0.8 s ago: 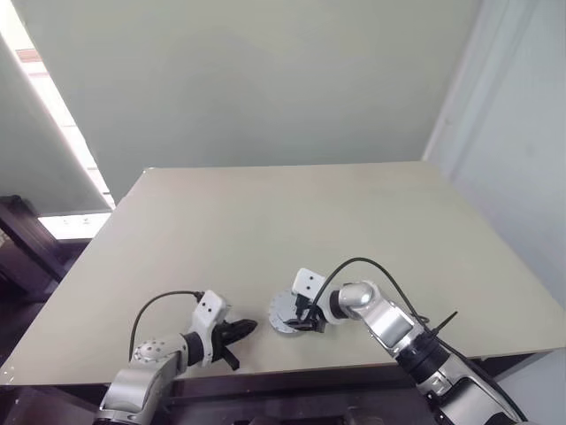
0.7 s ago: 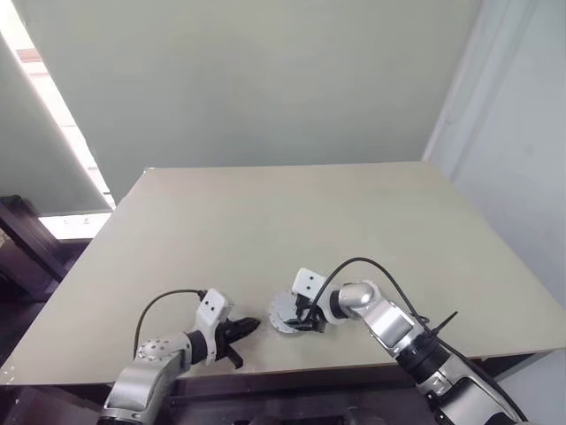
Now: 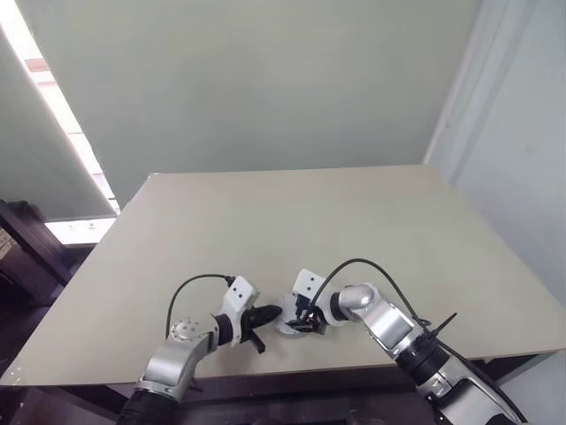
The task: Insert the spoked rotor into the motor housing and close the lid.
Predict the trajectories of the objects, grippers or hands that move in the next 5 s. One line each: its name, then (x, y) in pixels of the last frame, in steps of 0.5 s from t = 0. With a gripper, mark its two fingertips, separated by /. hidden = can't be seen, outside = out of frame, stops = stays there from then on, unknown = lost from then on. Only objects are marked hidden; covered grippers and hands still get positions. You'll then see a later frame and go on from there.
left gripper: (282, 309)/(279, 307) (280, 312)/(277, 310) (279, 313)/(277, 312) (281, 311)/(279, 309) (284, 311)/(281, 309) (286, 313)/(283, 311) (285, 313)/(282, 311) (280, 314)/(277, 313) (277, 315)/(275, 313) (271, 315)/(269, 313) (270, 315)/(267, 313)
right gripper: (286, 323)/(294, 304) (285, 323)/(295, 304) (287, 325)/(297, 305) (288, 317)/(300, 296) (294, 309)/(309, 290) (303, 304)/(314, 297) (300, 296)/(307, 307) (290, 296)/(297, 311) (286, 305)/(294, 314) (281, 311)/(292, 316) (280, 311)/(290, 316)

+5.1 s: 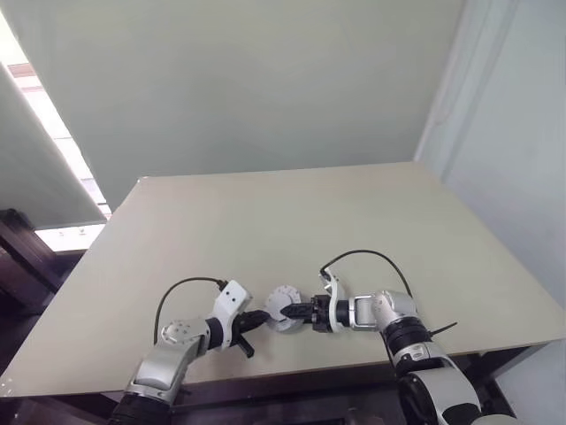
round grey lid: (283, 307) (279, 308) (272, 306) (267, 301) (262, 296) (262, 293) (264, 293) (256, 282) (206, 257) (196, 271) (191, 275)
round grey motor housing: (287, 312) (282, 312) (274, 310) (269, 305) (264, 300) (264, 299) (265, 297) (256, 287) (208, 260) (199, 275) (194, 280)
left gripper: (270, 314)/(267, 313) (272, 324)/(253, 309) (256, 297)/(250, 308) (260, 291)/(255, 304) (264, 284)/(260, 300) (261, 278)/(259, 297) (260, 278)/(258, 296) (247, 268)/(247, 287) (199, 245)/(204, 263) (194, 260)/(199, 277) (192, 257)/(195, 281)
right gripper: (280, 311)/(290, 316) (276, 313)/(286, 317) (271, 309)/(279, 315) (265, 303)/(274, 312) (259, 298)/(269, 309) (259, 294)/(269, 306) (262, 286)/(273, 302) (273, 267)/(283, 281) (276, 282)/(294, 280) (271, 296)/(293, 275) (271, 300)/(291, 277)

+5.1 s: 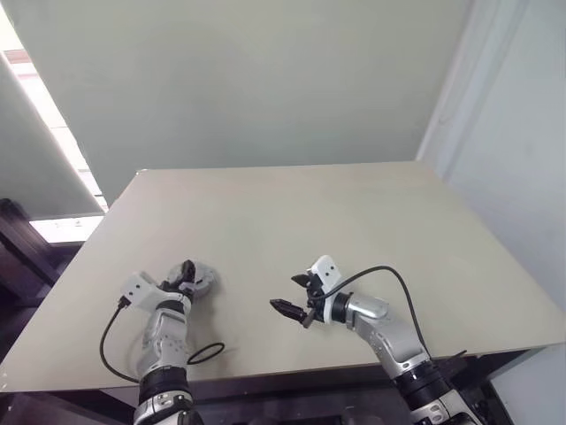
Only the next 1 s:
left gripper: (188, 259)/(194, 282) (234, 268)/(222, 271) (276, 283)/(250, 271)
right gripper: (270, 301)/(291, 278) (300, 292)/(322, 271) (331, 290)/(352, 271)

